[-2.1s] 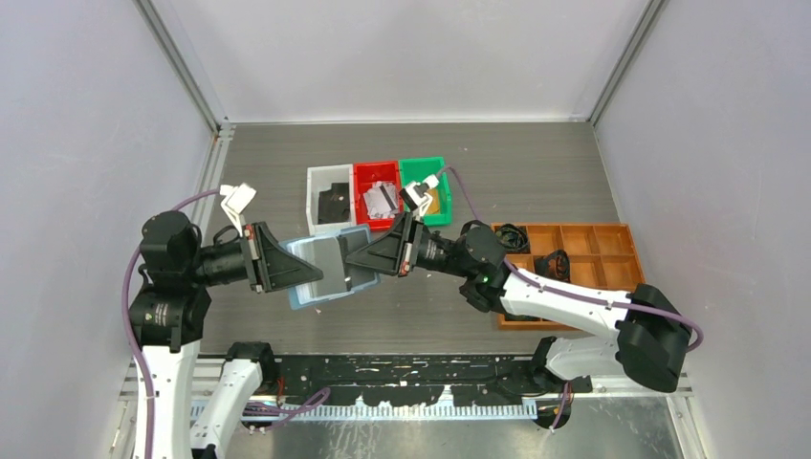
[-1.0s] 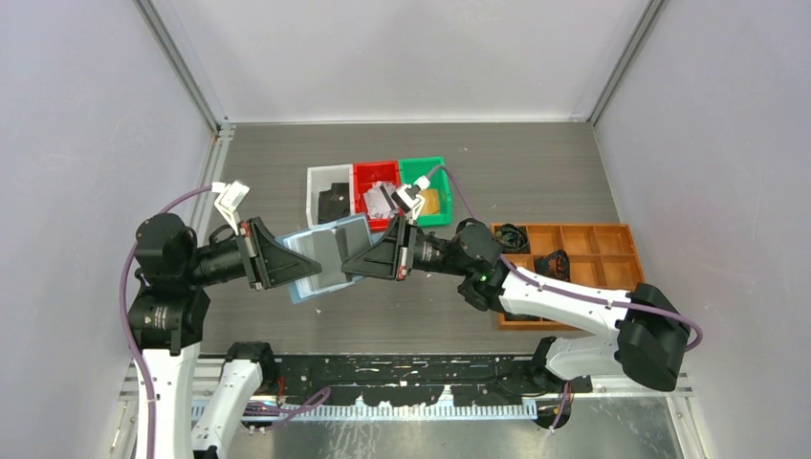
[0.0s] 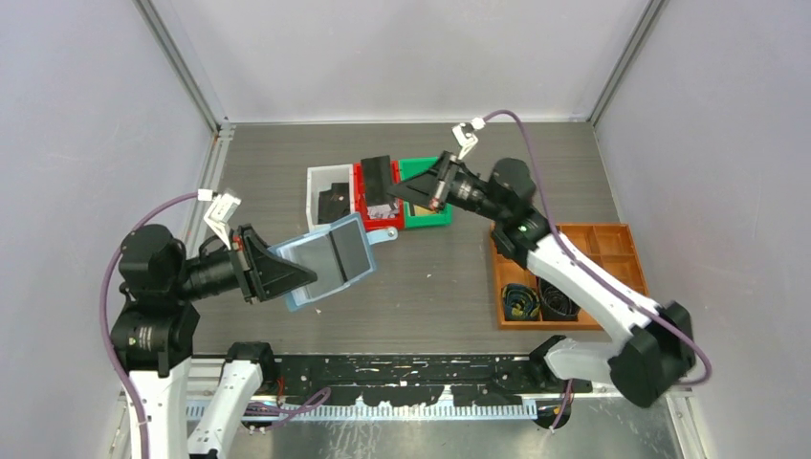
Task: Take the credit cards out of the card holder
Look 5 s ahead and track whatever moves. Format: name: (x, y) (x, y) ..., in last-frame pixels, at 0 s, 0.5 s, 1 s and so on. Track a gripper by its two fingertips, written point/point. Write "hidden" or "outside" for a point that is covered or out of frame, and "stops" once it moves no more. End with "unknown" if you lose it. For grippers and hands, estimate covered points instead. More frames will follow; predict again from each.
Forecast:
light blue card holder: (324, 261) (316, 274) (318, 282) (318, 281) (314, 268) (304, 235) (303, 230) (314, 243) (338, 287) (335, 308) (328, 311)
black credit card: (376, 180) (336, 193) (335, 196) (332, 204) (331, 207) hidden hidden (331, 207) stops
robot's left gripper: (314, 268)/(315, 271) (308, 286)/(309, 291) (309, 293)/(309, 300) (308, 292)/(308, 299) (305, 279)/(306, 286) (297, 246)/(300, 251) (297, 243)/(299, 248) (294, 238)/(306, 263) (306, 259)/(316, 296) (316, 281)/(320, 313) (319, 303)/(319, 309)
robot's right gripper: (390, 188)/(390, 188) (339, 191)/(339, 191) (338, 192)/(338, 192) (335, 196)/(338, 197) (341, 181)/(364, 188) (391, 221)/(390, 220) (347, 234)/(334, 223) (335, 235)/(335, 235) (352, 272)/(353, 271) (340, 295)/(340, 294) (329, 308)/(329, 305)

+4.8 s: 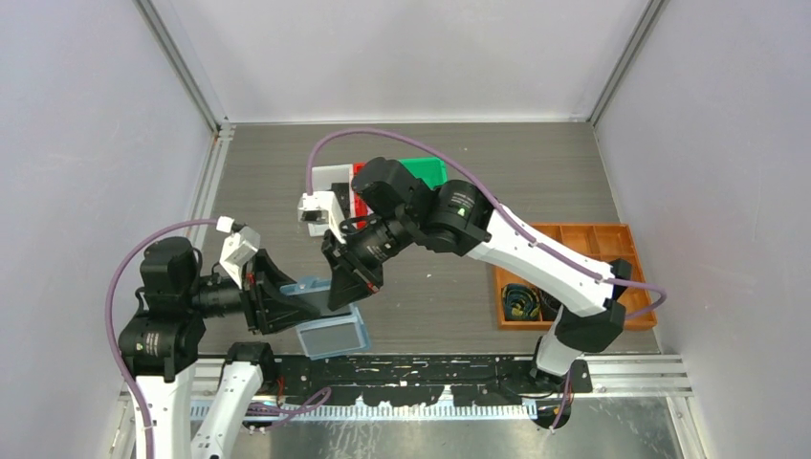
light blue card holder: (327, 318) (329, 294) (331, 271) (339, 275) (350, 292) (347, 293) (345, 292) (339, 272) (335, 258) stops
robot's left gripper: (318, 296)/(319, 310) (318, 300)/(319, 303) (314, 258)/(315, 259) (312, 258)/(317, 269) (318, 272)/(321, 282) (319, 275)/(323, 291) (320, 281)/(321, 285) (318, 267)/(319, 268) (314, 251)/(315, 251) stops
robot's right gripper: (331, 306)/(331, 305) (333, 313)/(335, 295) (334, 277)/(332, 268) (335, 272)/(337, 269) (349, 288)/(351, 285) (347, 293)/(348, 290) (341, 292)/(342, 288) (365, 235)/(380, 226) (344, 256)/(357, 253) (332, 261)/(340, 262) (333, 259)/(338, 259)

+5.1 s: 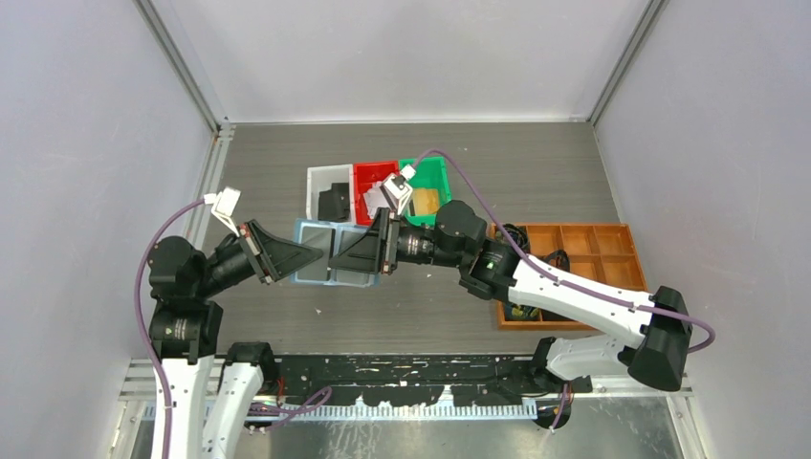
light blue card holder: (336, 254) (331, 255) (328, 253) (326, 247) (326, 245) (325, 251) (335, 280) (339, 291) stops
robot's left gripper: (319, 249)/(320, 249) (312, 251)/(314, 251) (311, 250)/(312, 251) (313, 244)/(314, 244) (312, 242)/(313, 242) (312, 248)/(312, 249) (316, 277)/(317, 279) (317, 283)/(317, 286) (316, 280)/(317, 282) (316, 272)/(317, 278) (317, 273)/(318, 278)
robot's right gripper: (330, 260)/(337, 259) (323, 258)/(336, 255) (314, 259)/(327, 257) (315, 255)/(326, 253) (318, 252)/(325, 252) (317, 255)/(326, 253) (332, 235)/(355, 215) (349, 262)/(361, 241) (351, 276)/(354, 262) (343, 282)/(343, 279) (348, 287)/(348, 283)

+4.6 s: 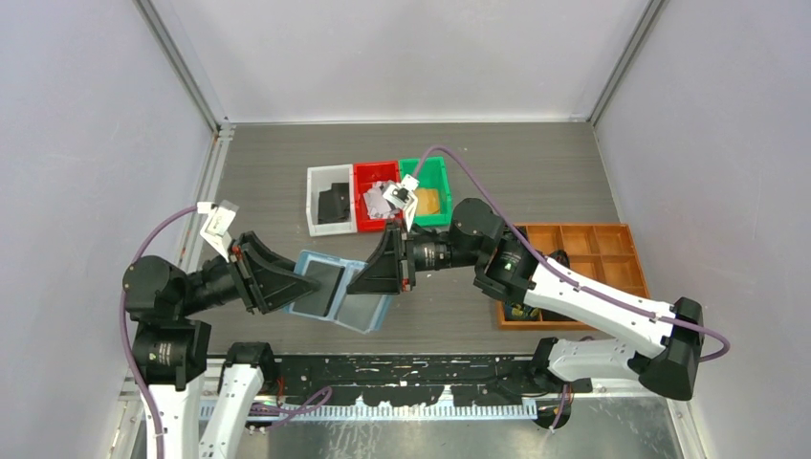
light blue card holder: (342, 292) (340, 288) (335, 279) (323, 254) (327, 254) (331, 256) (324, 251) (318, 250) (324, 259) (323, 264) (316, 259)
robot's left gripper: (317, 272)/(318, 280) (318, 274)/(318, 277) (317, 272)/(317, 273) (304, 246)/(306, 246) (309, 248)/(310, 248) (314, 251)/(315, 251) (312, 245)/(312, 245) (306, 236)/(307, 237) (312, 247)/(312, 247) (306, 245)/(307, 246) (299, 245)/(300, 245)
robot's right gripper: (348, 285)/(348, 282) (348, 286)/(348, 283) (346, 271)/(346, 261) (374, 225)/(376, 219) (330, 266)/(338, 263) (327, 270)/(335, 266) (322, 265)/(326, 263) (319, 264)/(317, 263) (325, 261)/(324, 256) (323, 255)/(324, 251) (320, 271)/(325, 270)

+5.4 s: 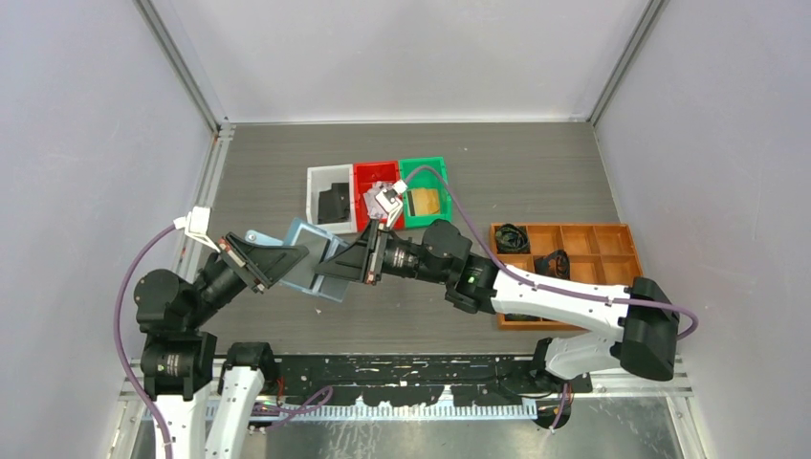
light blue card holder: (316, 260) (309, 248) (304, 236) (305, 236) (307, 240) (316, 245) (318, 255) (314, 252) (313, 263) stops
robot's left gripper: (305, 247)/(306, 247) (294, 230)/(294, 230) (289, 223)/(289, 222) (292, 224)/(293, 223) (293, 227)/(294, 226) (300, 231)/(301, 230) (305, 238)/(306, 237) (300, 232)/(301, 231) (307, 243)/(309, 242) (302, 246)/(305, 245) (302, 248)/(304, 247)
robot's right gripper: (317, 267)/(320, 268) (306, 249)/(306, 251) (304, 243)/(303, 244) (307, 242)/(307, 243) (308, 247)/(308, 247) (319, 250)/(319, 250) (315, 248)/(317, 249) (328, 250)/(338, 251) (310, 253)/(327, 258) (310, 265)/(329, 269) (311, 269)/(328, 274)

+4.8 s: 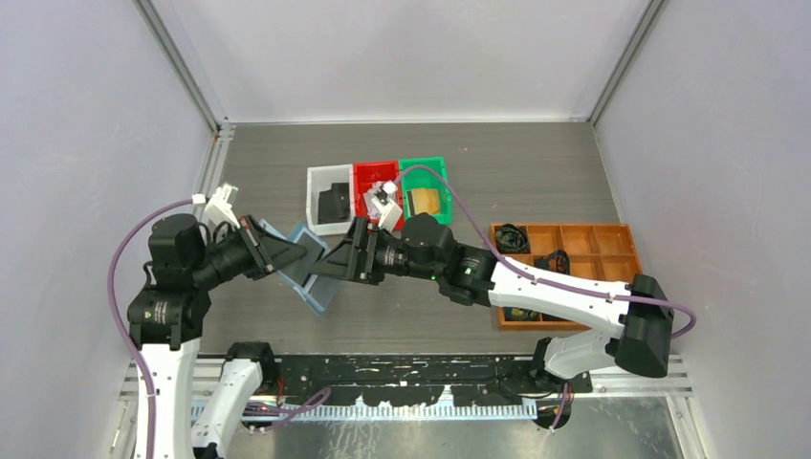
light blue card holder: (312, 269) (312, 269) (312, 264) (308, 252) (306, 248) (305, 252) (310, 259) (316, 260) (322, 264) stops
robot's left gripper: (302, 249)/(304, 248) (303, 248)/(304, 247) (304, 245)/(305, 244) (301, 234)/(302, 232) (297, 231)/(298, 229) (295, 229)/(296, 228) (301, 239)/(303, 237) (302, 238)/(303, 237) (309, 242)/(310, 241) (314, 243)/(315, 242) (316, 245)/(316, 244)
robot's right gripper: (312, 270)/(331, 274) (308, 268)/(320, 274) (306, 263)/(315, 271) (307, 252)/(311, 258) (307, 252)/(308, 255) (307, 253)/(308, 254) (310, 252)/(310, 252) (323, 256)/(326, 263) (345, 216)/(359, 216) (329, 242)/(336, 242) (325, 244)/(325, 244)

